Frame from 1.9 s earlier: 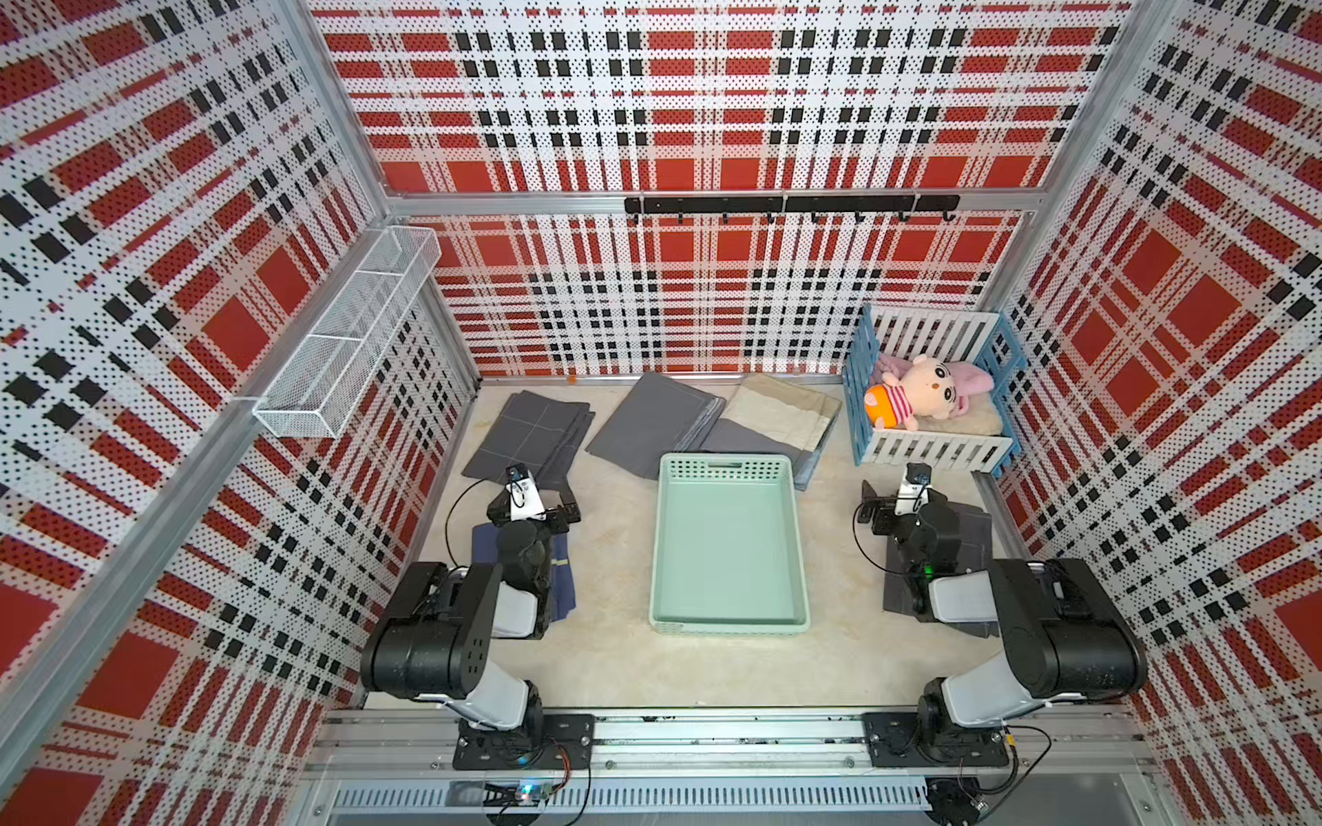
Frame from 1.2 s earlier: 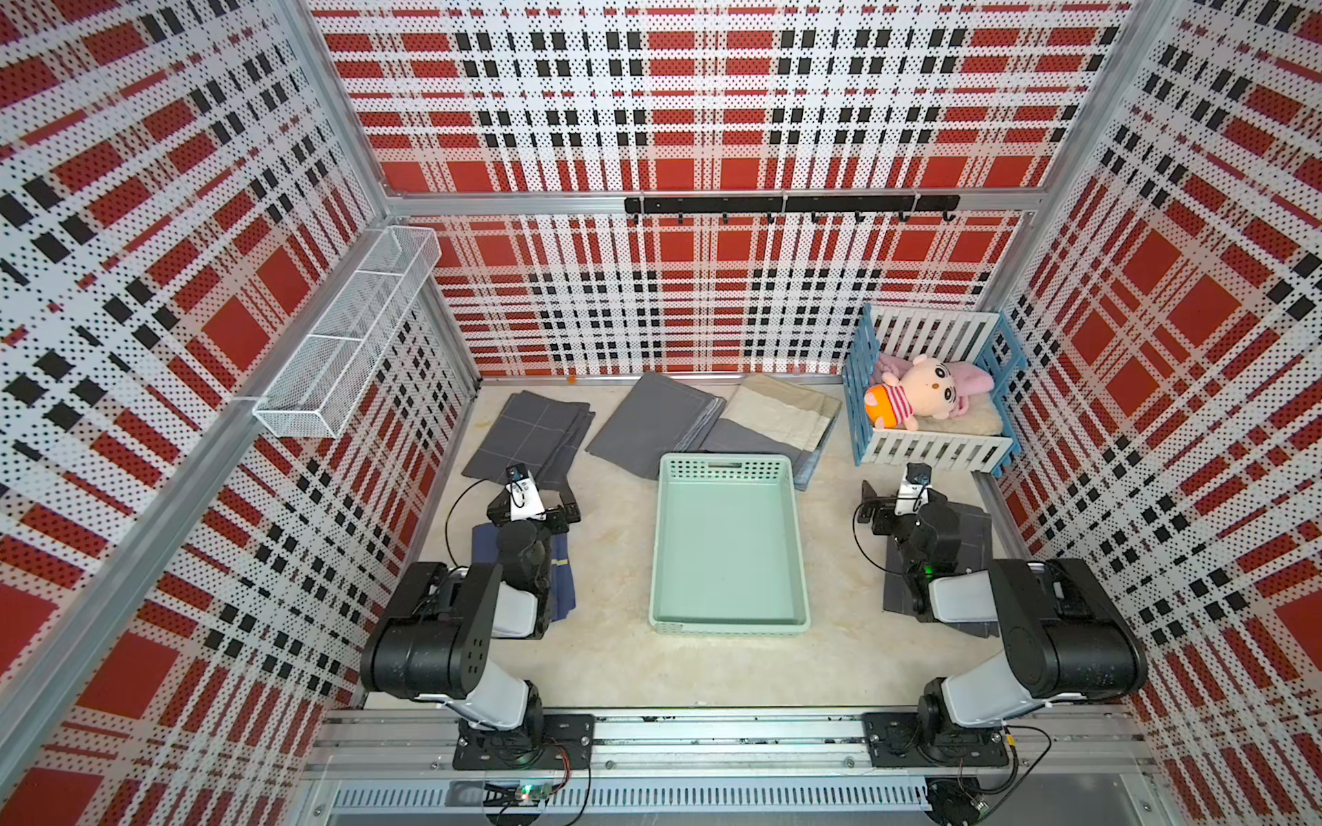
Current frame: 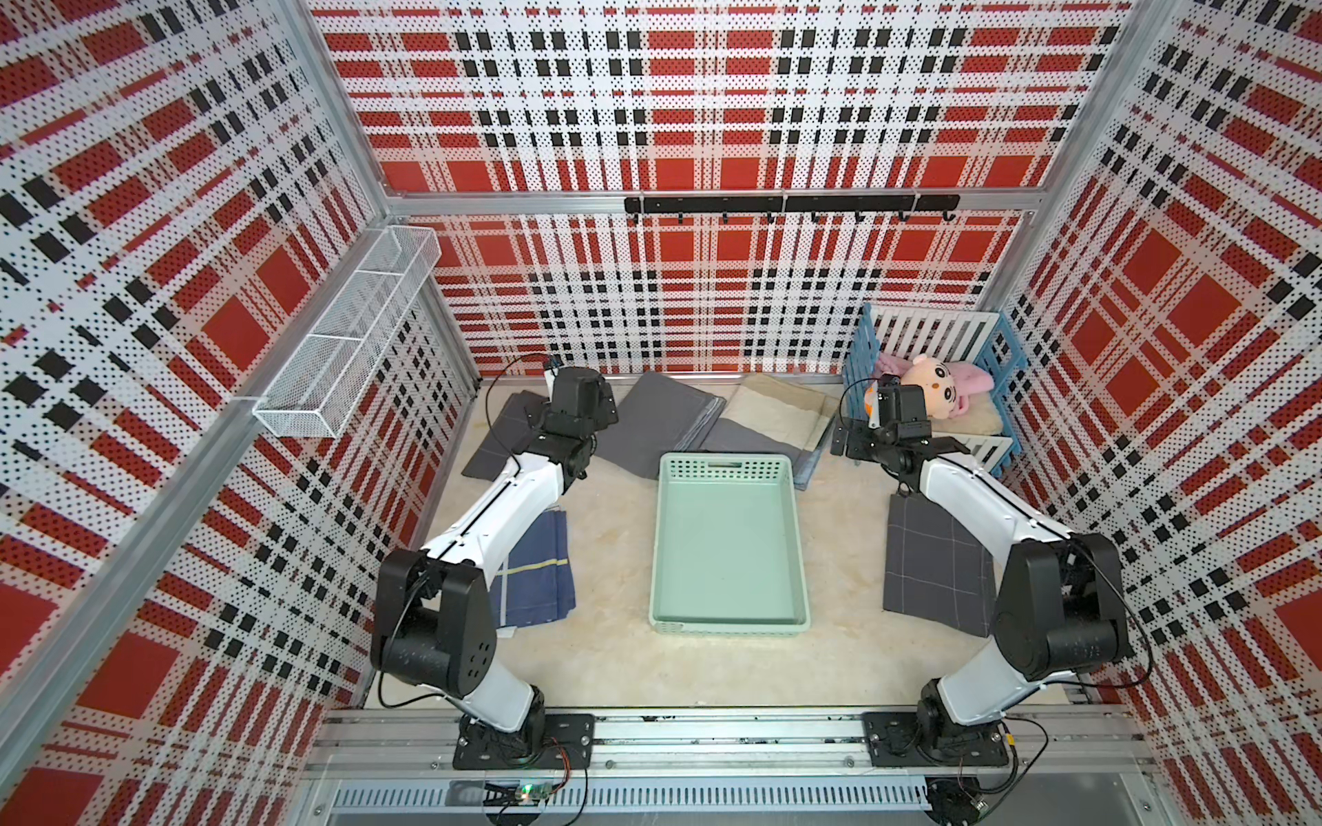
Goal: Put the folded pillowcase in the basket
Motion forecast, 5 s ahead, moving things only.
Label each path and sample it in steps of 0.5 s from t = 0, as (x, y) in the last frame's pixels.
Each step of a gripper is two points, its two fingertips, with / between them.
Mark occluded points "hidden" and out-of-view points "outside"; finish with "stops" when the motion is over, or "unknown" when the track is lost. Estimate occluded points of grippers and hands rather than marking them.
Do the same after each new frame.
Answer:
navy pillowcase with yellow stripe: (523, 570) (523, 570) (523, 570) (523, 570) (565, 559) (598, 550) (600, 547) (601, 545) (601, 545) (603, 558) (603, 562)
mint green basket: (729, 543) (729, 543) (729, 543) (729, 543) (746, 548) (763, 552) (776, 553) stops
robot's left gripper: (545, 406)/(597, 394) (549, 395)/(575, 383) (538, 466)/(538, 466) (548, 529)/(551, 528) (589, 539)/(592, 537) (639, 526)/(640, 525) (632, 500)/(645, 487) (567, 502)/(582, 489) (573, 505)/(574, 505) (552, 533)/(553, 533) (538, 538)/(553, 522)
robot's right gripper: (833, 433)/(881, 441) (860, 424)/(896, 439) (709, 451)/(733, 447) (633, 489)/(655, 477) (650, 516)/(671, 505) (692, 523)/(715, 508) (668, 509)/(696, 490) (619, 535)/(648, 518) (633, 564)/(662, 549) (634, 563)/(663, 548) (638, 574)/(668, 559)

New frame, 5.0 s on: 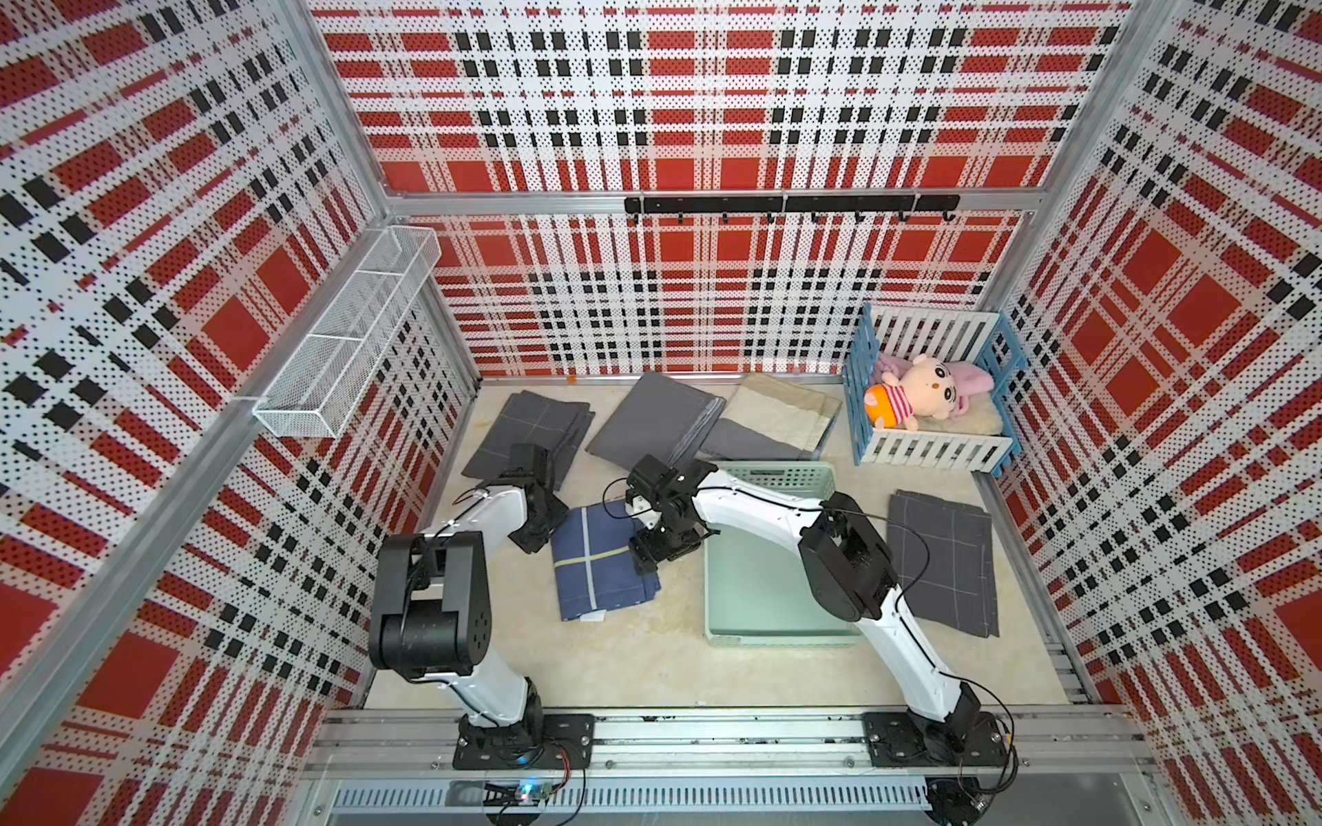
navy pillowcase with yellow stripe: (603, 562) (603, 560) (603, 558) (610, 548) (624, 526) (631, 545) (630, 549) (630, 546) (630, 518) (699, 511) (746, 529)
robot's left gripper: (539, 539)/(553, 524) (553, 537)/(553, 536) (569, 530)/(569, 530) (571, 520)/(571, 520) (593, 489)/(593, 489) (586, 520)/(586, 520) (574, 530)/(592, 512) (585, 524)/(585, 524) (616, 477)/(616, 477) (690, 447)/(690, 447) (757, 498)/(757, 498)
robot's right gripper: (638, 574)/(667, 559) (631, 579)/(652, 568) (642, 574)/(642, 574) (649, 557)/(649, 557) (650, 529)/(650, 529) (663, 549)/(663, 549) (666, 553)/(666, 553) (666, 553)/(666, 553) (662, 532)/(662, 532) (712, 503)/(713, 503) (796, 557)/(797, 557)

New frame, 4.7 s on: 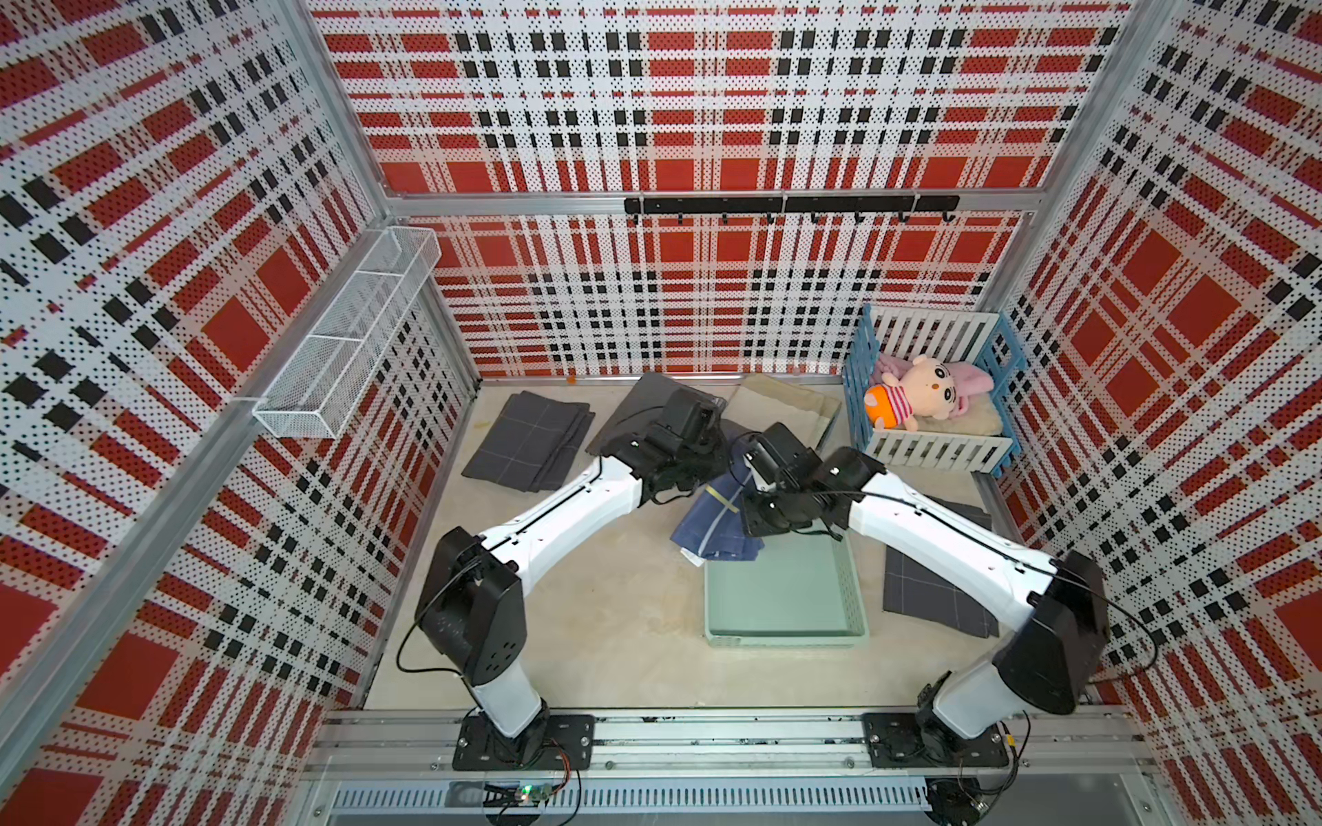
navy pillowcase with yellow stripe: (725, 510) (756, 539) (778, 560) stops
plain grey pillowcase: (655, 425) (655, 425) (655, 425) (655, 425) (655, 425) (655, 429) (630, 487) (626, 494) (624, 500) (615, 521) (614, 527)
robot's left gripper: (725, 458)/(725, 458) (757, 504)/(757, 504) (734, 521)/(739, 519) (701, 485)/(718, 477) (668, 416)/(669, 416) (638, 435)/(638, 435) (617, 516)/(617, 516) (586, 551)/(586, 551) (628, 506)/(628, 506) (613, 553)/(613, 553) (597, 533)/(597, 533)
robot's right gripper: (748, 520)/(749, 520) (809, 560)/(809, 560) (806, 563)/(810, 564) (803, 547)/(829, 552) (780, 516)/(781, 516) (767, 503)/(768, 503) (759, 503)/(760, 503) (693, 487)/(693, 487) (676, 503)/(677, 503) (676, 518)/(676, 518) (651, 516)/(652, 516)

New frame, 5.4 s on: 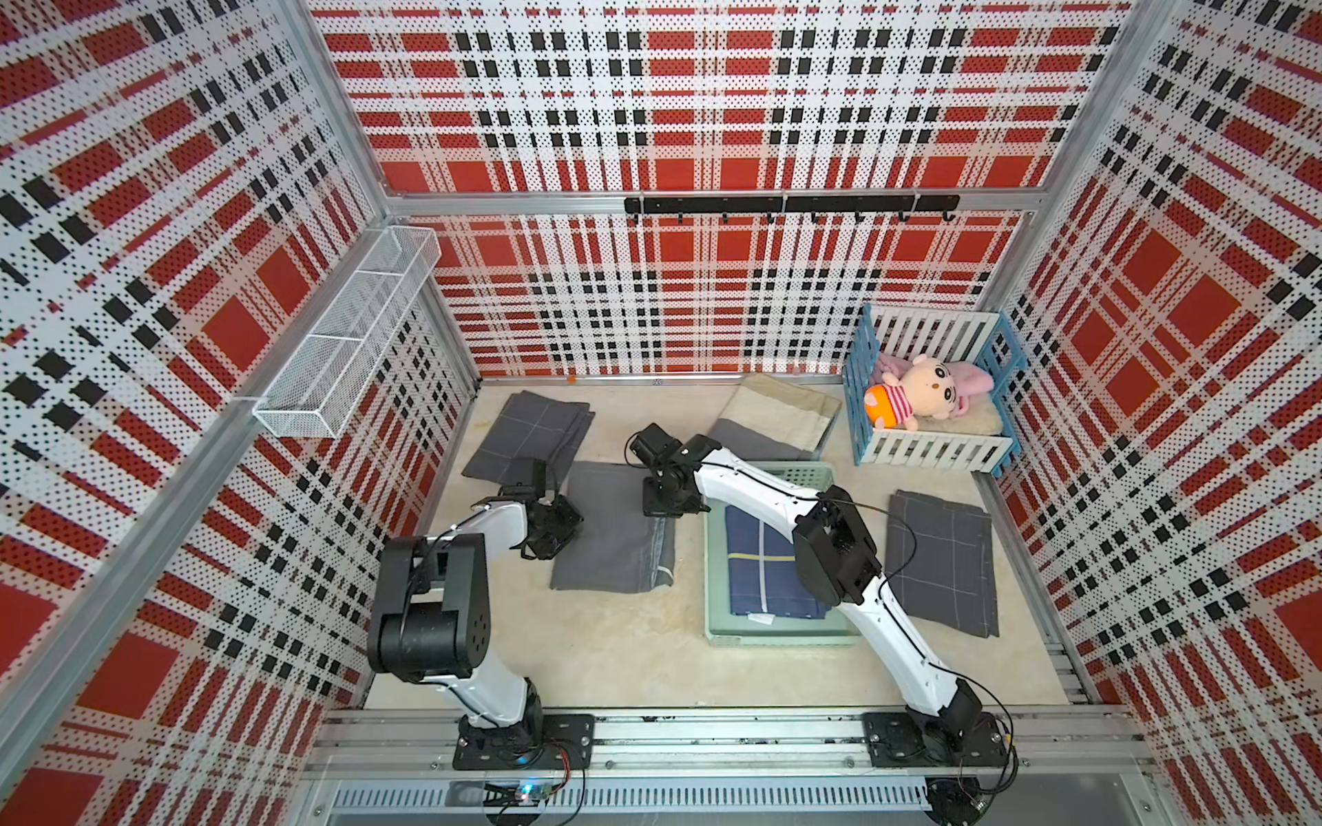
plain grey pillowcase: (614, 527) (612, 547) (611, 565) (611, 569) (611, 574) (611, 576) (611, 576) (611, 576) (601, 572) (603, 558) (646, 526)
robot's left gripper: (578, 533)/(578, 533) (582, 565)/(582, 565) (541, 537)/(545, 533) (535, 523)/(545, 513) (563, 521)/(573, 512) (552, 510)/(564, 501) (552, 521)/(565, 511) (566, 526)/(566, 526) (536, 534)/(536, 533) (541, 531)/(542, 531) (598, 444)/(599, 444)
robot's right gripper: (659, 512)/(660, 512) (649, 532)/(649, 532) (638, 548)/(667, 547) (650, 577)/(693, 571) (646, 571)/(688, 567) (643, 584)/(687, 578) (626, 569)/(672, 562) (634, 578)/(680, 571) (630, 593)/(675, 584) (645, 597)/(645, 597) (656, 544)/(657, 544)

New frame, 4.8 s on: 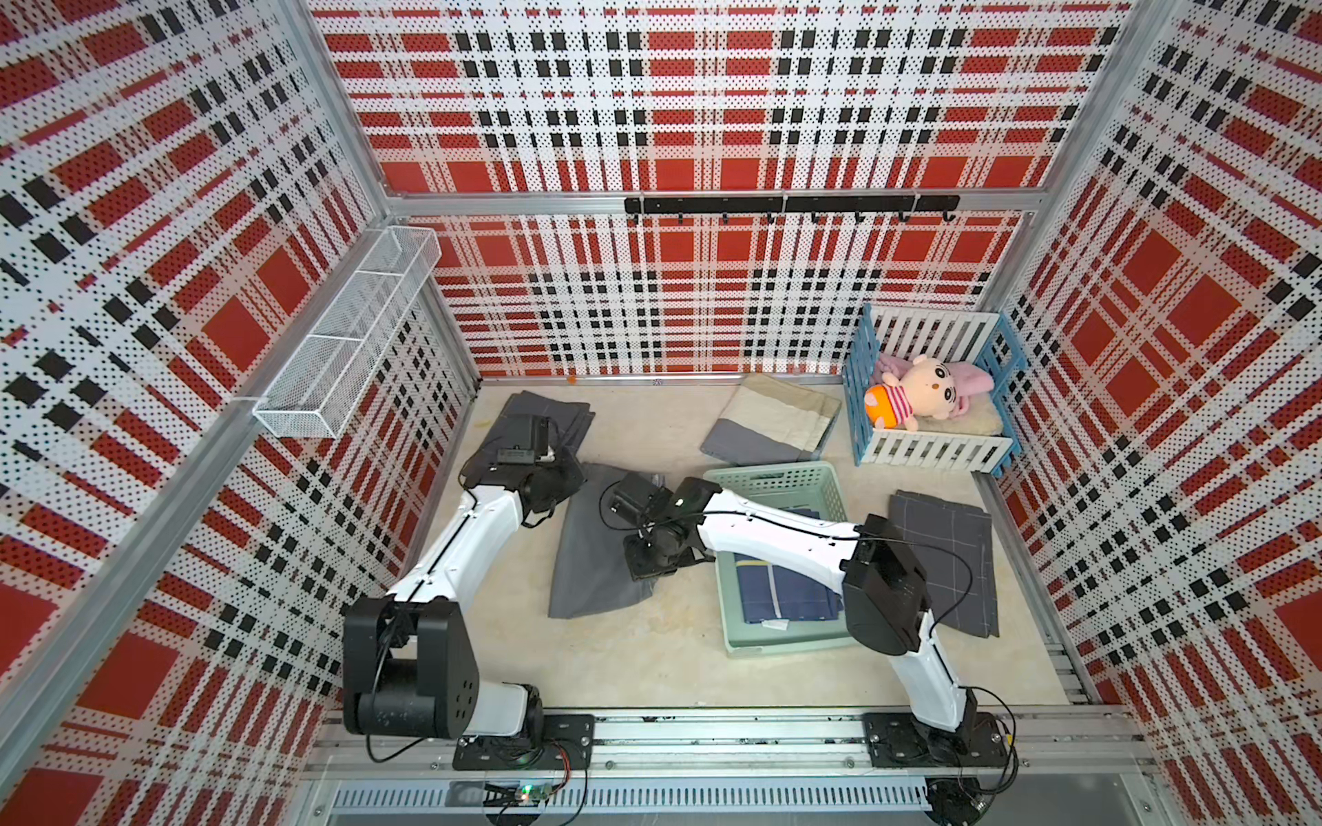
plain grey pillowcase: (611, 539) (698, 506) (742, 530) (785, 553) (783, 560) (783, 560) (783, 560) (766, 562) (717, 545) (673, 525) (661, 520)
mint green basket: (791, 558) (791, 558) (791, 558) (791, 558) (791, 558) (791, 558) (791, 558) (771, 556) (720, 537) (675, 518) (663, 514)
robot's left gripper: (573, 480)/(574, 479) (678, 437)/(679, 436) (731, 487)/(732, 487) (733, 495)/(734, 494) (717, 486)/(736, 479) (723, 521)/(748, 518) (708, 530)/(736, 530) (711, 548)/(713, 548) (643, 517)/(645, 517) (599, 506)/(602, 506) (592, 485)/(612, 483)
robot's right gripper: (644, 572)/(645, 571) (740, 556)/(741, 556) (826, 586)/(828, 587) (838, 583)/(840, 584) (824, 563)/(860, 576) (832, 558)/(872, 571) (830, 557)/(870, 572) (826, 554)/(867, 568) (831, 547)/(872, 563) (873, 532)/(908, 556) (866, 553)/(899, 578)

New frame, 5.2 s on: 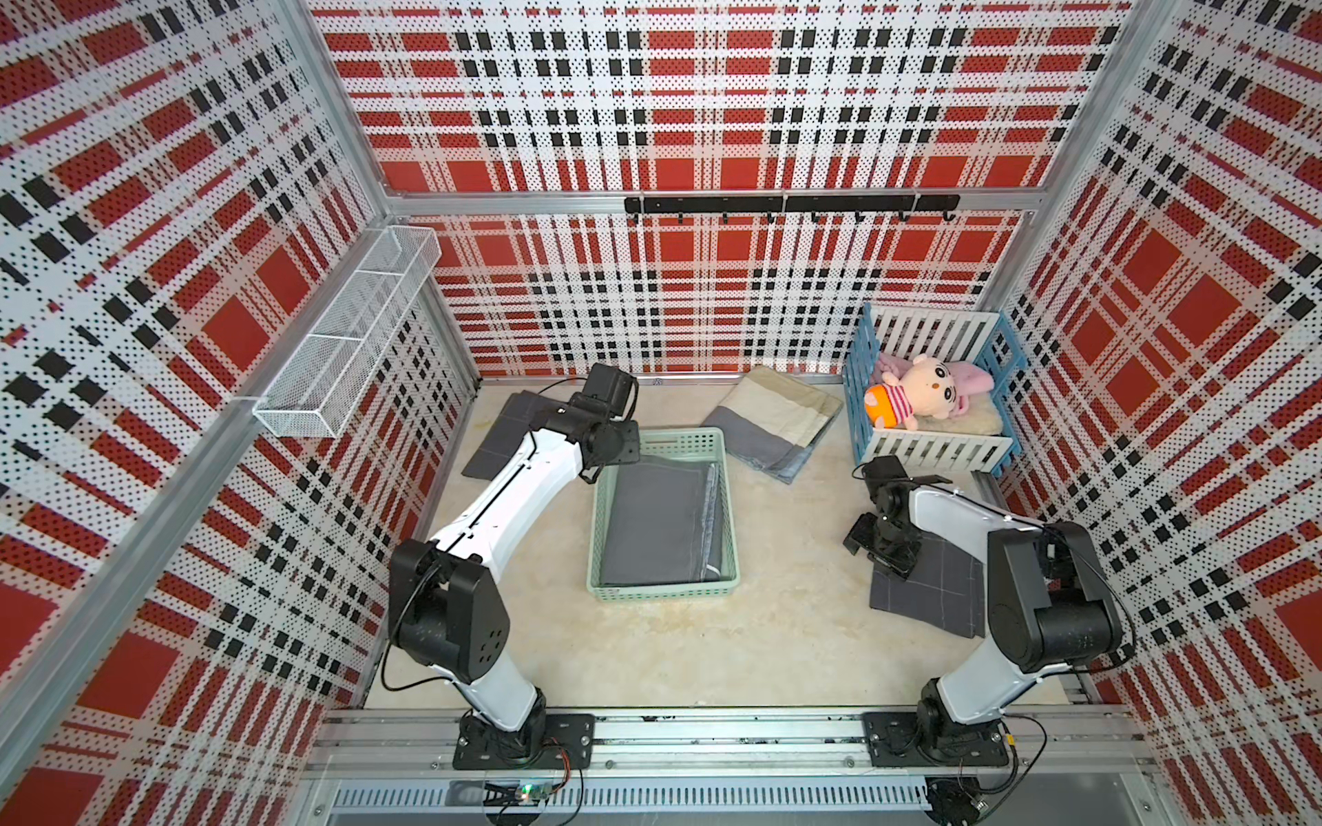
dark grey checked pillowcase: (932, 564) (880, 553) (828, 543) (828, 543) (828, 543) (830, 541) (834, 543) (762, 481) (669, 498) (661, 512) (661, 518)
robot's left gripper: (607, 451)/(629, 449) (652, 440)/(674, 438) (726, 432)/(747, 432) (773, 480)/(795, 479) (783, 493)/(801, 491) (794, 498)/(797, 498) (808, 501)/(810, 501) (739, 437)/(741, 436) (646, 443)/(648, 442) (635, 466)/(637, 466) (614, 471)/(638, 466)
robot's right gripper: (853, 554)/(886, 576) (759, 543)/(792, 559) (801, 519)/(836, 540) (846, 568)/(888, 594) (848, 587)/(891, 610) (849, 585)/(879, 600) (862, 584)/(864, 585) (799, 519)/(802, 520) (704, 517)/(707, 518) (689, 537)/(693, 537) (683, 539)/(719, 543)

